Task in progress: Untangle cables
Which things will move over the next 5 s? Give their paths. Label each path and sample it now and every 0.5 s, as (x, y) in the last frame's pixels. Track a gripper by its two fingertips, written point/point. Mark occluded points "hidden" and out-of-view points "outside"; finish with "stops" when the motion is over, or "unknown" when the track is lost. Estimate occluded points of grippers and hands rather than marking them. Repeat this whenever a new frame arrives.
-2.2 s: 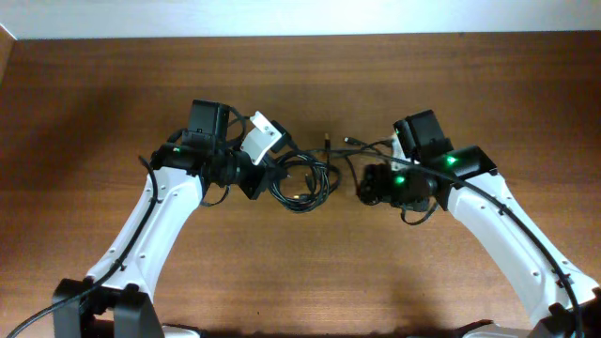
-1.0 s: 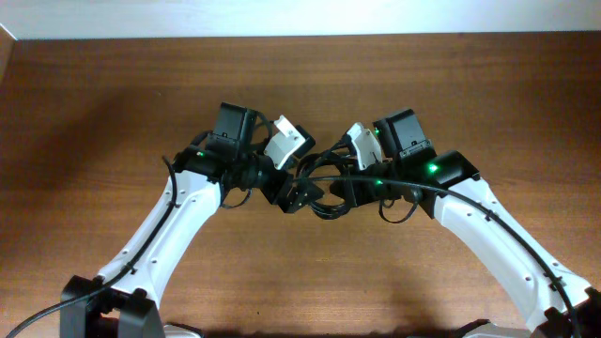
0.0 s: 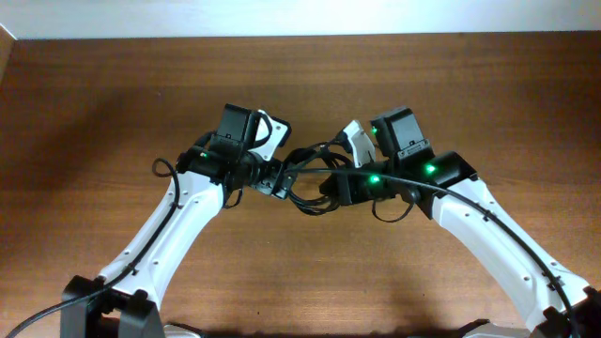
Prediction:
thick black cable: (324, 173) (327, 162) (328, 154) (326, 153) (324, 152) (322, 154) (321, 159) (359, 165) (376, 166) (315, 169) (299, 183)
long thin black cable: (316, 181) (316, 171) (314, 162) (309, 160) (304, 159) (303, 161) (303, 167) (334, 175) (344, 175) (292, 181) (284, 205)
short thin black cable: (315, 186) (315, 175) (313, 166) (308, 164) (303, 163) (302, 164) (301, 172) (331, 180) (343, 181) (290, 188) (280, 211)
robot's left gripper: (254, 159)/(294, 177) (290, 165)/(315, 194) (255, 164)/(297, 165) (252, 164)/(294, 159) (268, 163)/(278, 161) (273, 163)/(274, 163) (277, 167)/(277, 167) (251, 164)/(255, 165) (246, 155)/(280, 166) (246, 155)/(280, 167) (258, 160)/(261, 161)
robot's right gripper: (324, 189)/(324, 189) (355, 190)/(355, 190) (328, 164)/(328, 164) (312, 166)/(313, 166) (307, 165)/(307, 165) (309, 166)/(309, 166) (351, 166)/(352, 166) (359, 166)/(359, 166) (351, 149)/(351, 149) (286, 156)/(286, 156) (273, 188)/(273, 188)

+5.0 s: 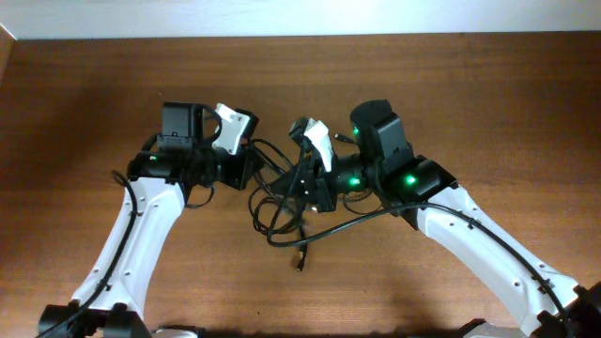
thick black cable: (299, 183) (297, 169) (280, 159) (278, 166) (269, 166) (265, 164) (270, 162) (302, 166) (379, 157) (533, 187) (563, 152)
long thin black cable: (284, 205) (289, 197) (275, 175) (268, 181) (264, 180) (264, 180) (267, 179) (281, 179) (285, 184) stops
short thin black cable: (280, 211) (285, 210) (273, 190) (270, 194) (268, 192) (268, 192) (269, 193) (274, 195) (270, 200) stops
robot's left gripper: (258, 160)/(261, 161) (252, 162)/(253, 162) (238, 163)/(238, 163) (183, 180)/(221, 154) (146, 182)/(188, 159) (143, 177)/(189, 160) stops
robot's right gripper: (273, 188)/(273, 188) (316, 164)/(324, 164) (304, 159)/(343, 159) (297, 166)/(334, 164) (295, 167)/(332, 157) (290, 167)/(298, 163) (297, 168)/(297, 168) (327, 149)/(327, 149) (403, 69)/(404, 69) outside outside

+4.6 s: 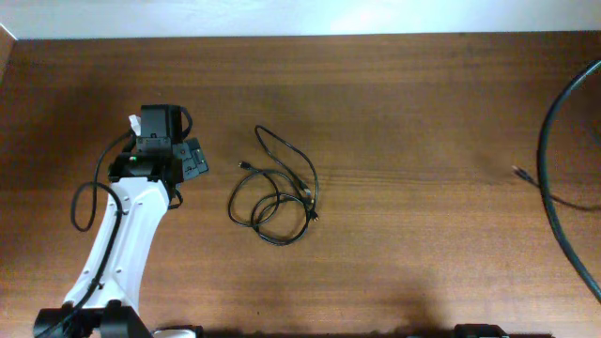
thick black cable: (568, 195) (562, 141) (563, 152) (556, 139) stops
robot's right gripper: outside outside outside (548, 131)/(586, 149) (544, 128)/(582, 147) (562, 97)/outside (457, 80)/(497, 83) (385, 111)/(423, 105) (316, 147)/(351, 129) (293, 162)/(324, 144) (295, 166)/(313, 157)

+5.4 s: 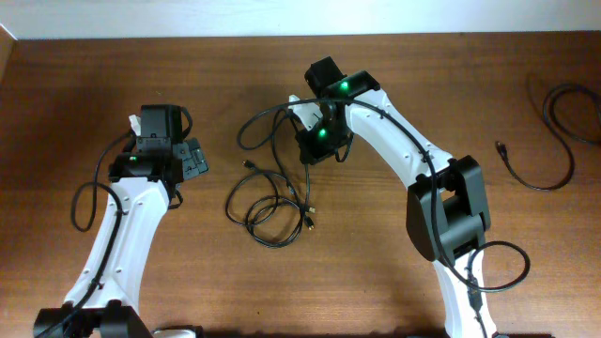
long thin black cable: (285, 182) (282, 171) (313, 135) (394, 95) (447, 57) (476, 76) (490, 87) (493, 89) stops
short thin black cable: (266, 202) (261, 197) (262, 183) (258, 178) stops
robot's right gripper: (303, 160)/(303, 160) (296, 163)/(296, 163) (292, 82)/(292, 81) (410, 29)/(410, 29) outside (498, 86)/(508, 87) (468, 98)/(508, 104) (444, 77)/(470, 98) (310, 156)/(347, 162) (270, 174)/(311, 178) (264, 179)/(301, 182)

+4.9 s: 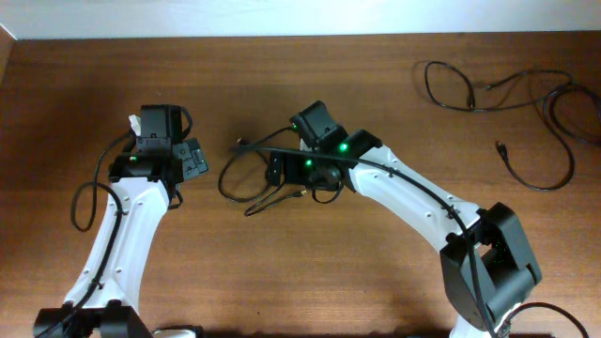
short thin black cable: (258, 177) (258, 178) (254, 179) (294, 185) (345, 191) (441, 201) (553, 216) hidden (589, 207) stops
robot's right gripper: (268, 175)/(308, 180) (270, 182)/(295, 197) (267, 190)/(272, 193) (269, 193)/(269, 193) (337, 182)/(337, 182) (429, 188)/(429, 188) (591, 207)/(591, 207) outside outside outside (450, 137)/(483, 154)

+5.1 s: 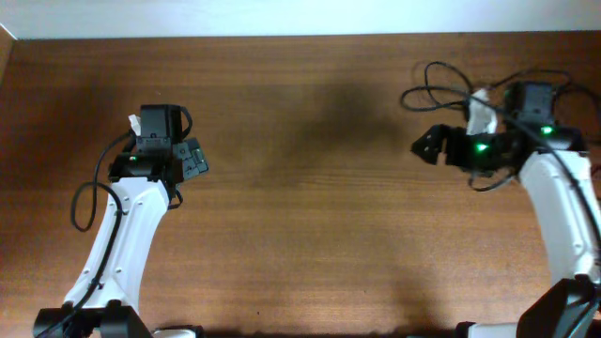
robot's left gripper: (144, 177)/(189, 160) (144, 177)/(189, 160) (144, 177)/(189, 160) (144, 180)/(190, 164) (160, 162)/(207, 156) (167, 171)/(216, 174) (167, 202)/(213, 202) (159, 217)/(206, 212) (161, 206)/(211, 206) stops
robot's right gripper: (412, 149)/(447, 158) (382, 164)/(419, 165) (382, 164)/(419, 165) (382, 163)/(419, 165) (382, 164)/(419, 165) (383, 164)/(419, 166) (383, 164)/(419, 166) (383, 164)/(419, 166) (383, 164)/(419, 166) (383, 164)/(419, 166) (400, 162)/(443, 162)

